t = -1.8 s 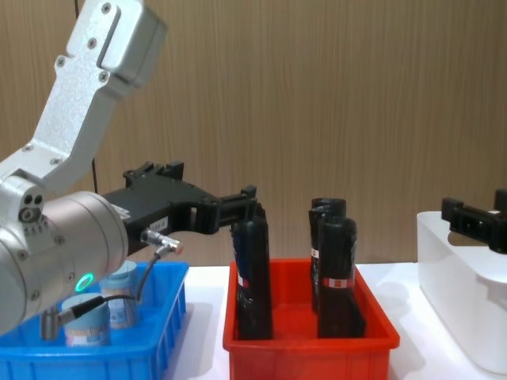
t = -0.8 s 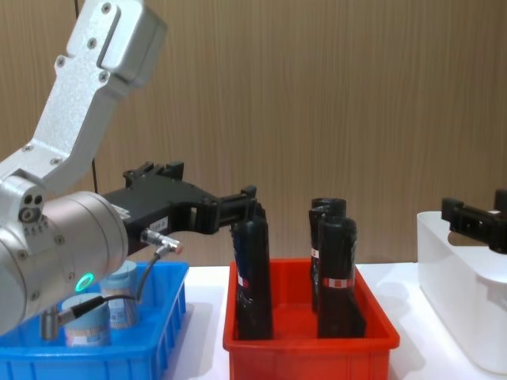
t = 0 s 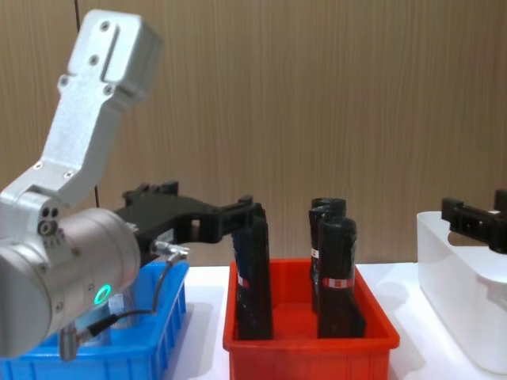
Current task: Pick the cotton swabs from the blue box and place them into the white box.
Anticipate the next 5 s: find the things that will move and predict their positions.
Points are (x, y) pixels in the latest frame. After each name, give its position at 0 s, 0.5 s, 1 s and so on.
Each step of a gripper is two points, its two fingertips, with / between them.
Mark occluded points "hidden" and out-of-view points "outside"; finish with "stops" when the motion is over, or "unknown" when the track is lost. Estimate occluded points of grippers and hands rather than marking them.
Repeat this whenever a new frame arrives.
left gripper: (247, 210)/(171, 192) (191, 224)/(113, 215) (135, 239)/(54, 235) (102, 256)/(24, 254) (94, 267)/(23, 267) (97, 262)/(28, 262) (99, 259)/(31, 259) (103, 272)/(36, 273) (106, 289)/(40, 291) (109, 298)/(51, 299) (112, 303)/(63, 304)

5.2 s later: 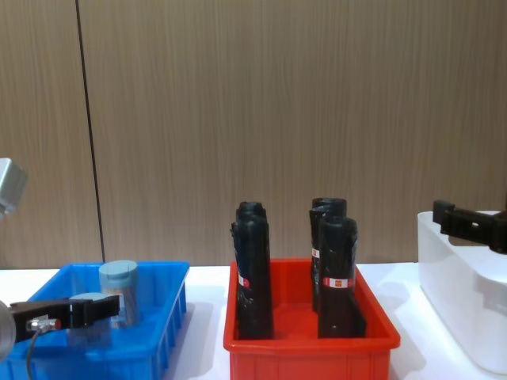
clear jar with light blue lid: (90, 327) (96, 315) (112, 279) (148, 212) (207, 168) (265, 142) (296, 129) (298, 120) (297, 121) (305, 126) (315, 131)
left gripper: (113, 306)/(68, 306) (117, 291)/(74, 291) (132, 255)/(89, 253) (168, 189)/(125, 184) (227, 142)/(183, 136) (284, 113)/(241, 106) (315, 97)/(271, 92) (315, 85)/(275, 82) (313, 80)/(275, 80) (321, 83)/(283, 84) (332, 89)/(293, 89)

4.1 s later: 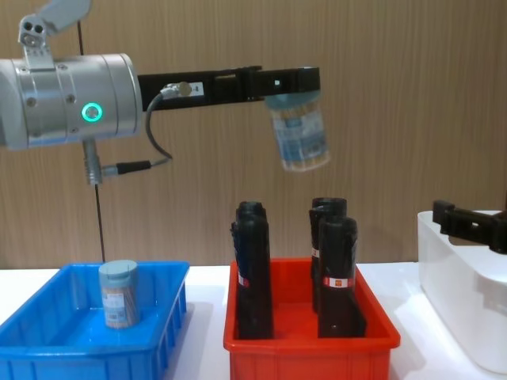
clear jar with light blue lid: (297, 121) (307, 127) (317, 133) (321, 135) stops
left gripper: (313, 79)/(276, 80) (323, 85)/(285, 85) (334, 90)/(295, 90) stops
right gripper: (440, 212)/(505, 199) (437, 213)/(505, 199) (434, 213)/(504, 199) (412, 212)/(478, 192) (385, 192)/(447, 169) (362, 182)/(420, 155) (341, 180)/(397, 153) (328, 177)/(382, 150) (318, 170)/(370, 143) (307, 166)/(358, 142) (306, 161)/(342, 143)

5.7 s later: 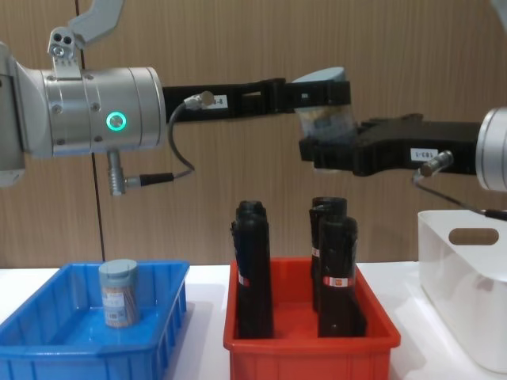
clear jar with light blue lid: (326, 120) (330, 121) (351, 139) (398, 163) (456, 172) hidden hidden hidden hidden hidden hidden
left gripper: (344, 93)/(284, 94) (345, 91)/(275, 94) (345, 90)/(275, 93) (345, 90)/(275, 93) (345, 90)/(275, 93) (345, 90)/(275, 93) (345, 90)/(275, 93) (345, 90)/(275, 93) (345, 91)/(274, 94) (334, 117)/(270, 116) (313, 156)/(252, 147)
right gripper: (307, 150)/(340, 134) (311, 151)/(344, 135) (332, 170)/(366, 153) (380, 191)/(414, 176) (438, 196)/(473, 184) (476, 210)/(503, 198) (487, 221)/(505, 208) (491, 225)/(505, 210) (492, 226)/(505, 211) (486, 228)/(505, 213) (473, 230)/(505, 216)

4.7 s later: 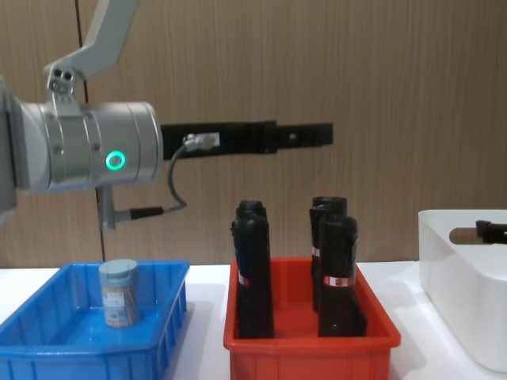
left gripper: (327, 134)/(267, 130) (303, 168)/(240, 156) (278, 190)/(212, 169) (260, 199)/(188, 173) (256, 199)/(183, 173) (252, 199)/(178, 173) stops
right gripper: (482, 229)/(505, 215) (468, 230)/(505, 216) (454, 225)/(505, 212) (443, 219)/(505, 205) (438, 220)/(504, 207) (434, 221)/(502, 208) (424, 240)/(487, 225) (421, 256)/(473, 242) (406, 257)/(450, 244) (376, 258)/(415, 243) (353, 260)/(389, 244)

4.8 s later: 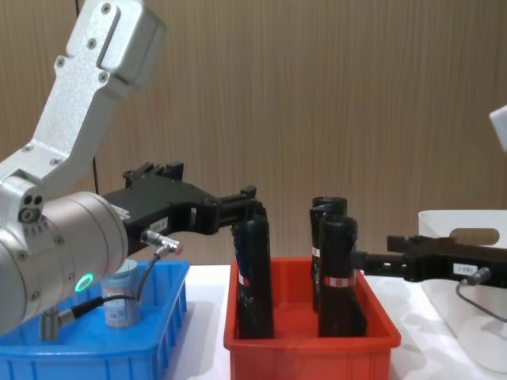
black garbage bag roll: (338, 285) (338, 285) (338, 285) (338, 283) (336, 272) (334, 262) (350, 216) (383, 150) (437, 112) (487, 155) (505, 279)
right gripper: (357, 260)/(394, 244) (346, 261)/(381, 245) (335, 261)/(368, 246) (326, 260)/(356, 245) (323, 250)/(351, 237) (320, 241)/(347, 229) (336, 194)/(363, 185) (371, 127)/(398, 121) (427, 86)/(453, 83) (477, 97)/(501, 92) (489, 112)/(505, 105)

